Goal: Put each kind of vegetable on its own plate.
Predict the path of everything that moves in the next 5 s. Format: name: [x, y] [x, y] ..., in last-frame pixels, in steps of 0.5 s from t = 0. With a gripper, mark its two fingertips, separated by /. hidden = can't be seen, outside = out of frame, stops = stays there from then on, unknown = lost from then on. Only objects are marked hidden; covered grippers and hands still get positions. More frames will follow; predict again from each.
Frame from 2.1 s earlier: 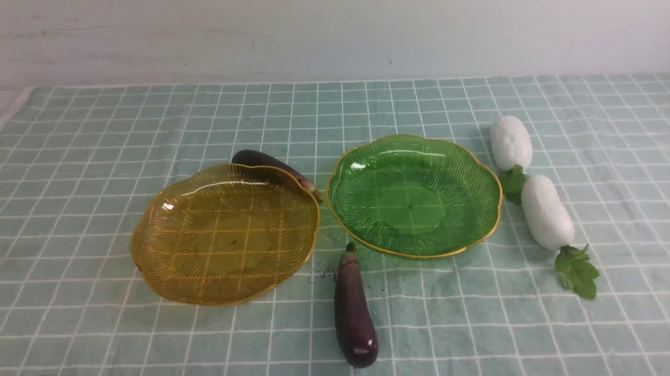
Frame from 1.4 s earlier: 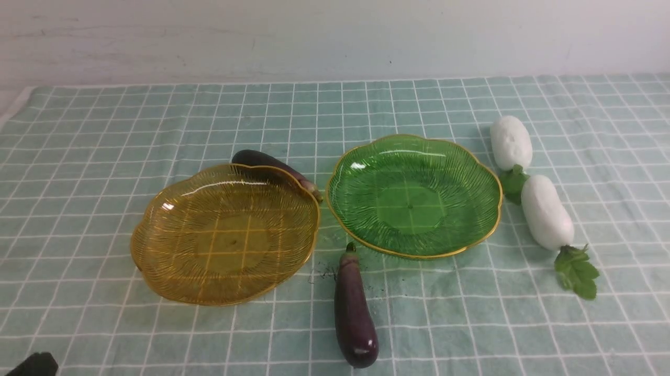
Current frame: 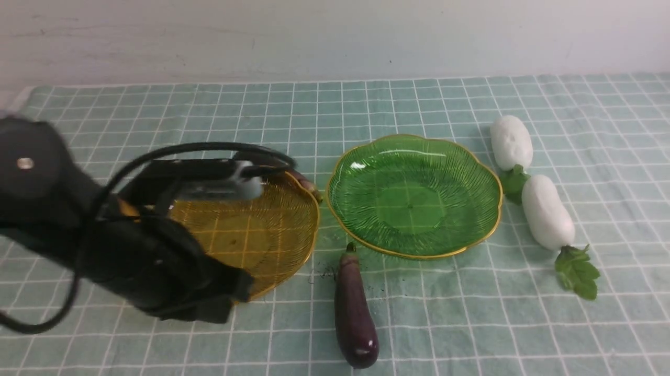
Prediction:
purple eggplant: [355, 310] [355, 310] [336, 295] [317, 280] [228, 229] [214, 248] [217, 252] [226, 257] stops
white radish with leaves: [555, 228] [555, 228] [555, 228] [555, 228] [555, 228] [555, 228] [566, 232] [494, 133] [447, 182] [441, 193] [446, 195]
robot's left gripper: [218, 314]/[218, 314] [349, 292]/[362, 295] [335, 318]/[380, 324] [317, 315]/[348, 323] [189, 230]/[217, 233] [189, 236]/[224, 248] [185, 132]/[224, 135] [208, 99]/[237, 103] [220, 131]/[250, 136] [231, 145]/[261, 148] [254, 142]/[284, 142]
robot's right gripper: outside outside outside outside [620, 184]/[633, 184] [541, 196]/[590, 199] [539, 224]/[574, 227] [467, 126]/[500, 129] [423, 172]/[455, 176] [424, 162]/[469, 165] [435, 154]/[481, 155]

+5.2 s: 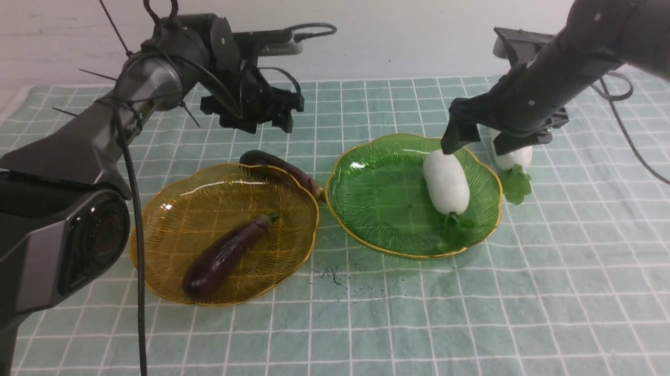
purple eggplant: [226, 257] [226, 257] [226, 257] [226, 257] [226, 257] [226, 257] [226, 260] [225, 262] [192, 268] [166, 260] [165, 262]
white radish with leaves: [512, 155] [512, 155] [512, 155] [521, 146] [456, 172] [403, 194] [403, 199] [402, 204] stops
amber plate: [225, 234] [225, 234] [225, 234] [225, 234] [225, 234] [225, 234] [224, 237] [223, 239] [181, 245] [163, 248] [163, 249]
robot's left gripper: [263, 123]/[293, 122] [300, 122]/[322, 131] [280, 109]/[281, 109] [169, 127]/[169, 127] [118, 181]/[118, 181] [131, 210]/[159, 207] [127, 235]/[169, 233] [141, 249]/[145, 249] [75, 254]/[78, 253] [41, 215]/[86, 206] [256, 165]/[280, 162]
robot's right gripper: [451, 145]/[498, 147] [487, 124]/[536, 125] [498, 132]/[543, 134] [513, 115]/[544, 116] [402, 129]/[430, 129] [383, 173]/[420, 172] [391, 103]/[434, 101] [410, 60]/[454, 56] [407, 59]/[451, 57] [407, 59]/[451, 56] [409, 53]/[454, 51]

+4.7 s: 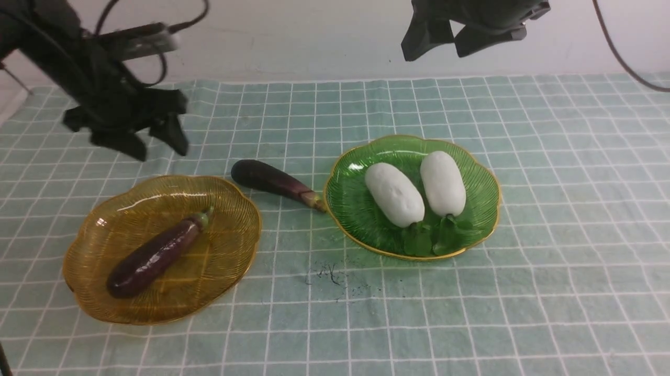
purple eggplant: [158, 254] [168, 264] [171, 266] [176, 269] stops
dark purple eggplant: [275, 183] [275, 183] [276, 182] [281, 180] [271, 139] [208, 101] [126, 155] [150, 218] [138, 247] stops
robot's left gripper: [154, 155]/[187, 151] [272, 176]/[295, 167] [282, 191]/[305, 177] [289, 196]/[316, 176] [289, 186]/[302, 177] [206, 76]/[224, 78] [106, 201]/[125, 203] [127, 240]/[147, 241] [119, 206]/[127, 206] outside outside
robot's right gripper: [409, 53]/[454, 50] [409, 53]/[454, 51] [409, 53]/[454, 51] [409, 53]/[454, 51] [409, 53]/[454, 51] [431, 2]/[478, 0] [555, 44]/[556, 44] [583, 34]/[583, 34] outside outside outside

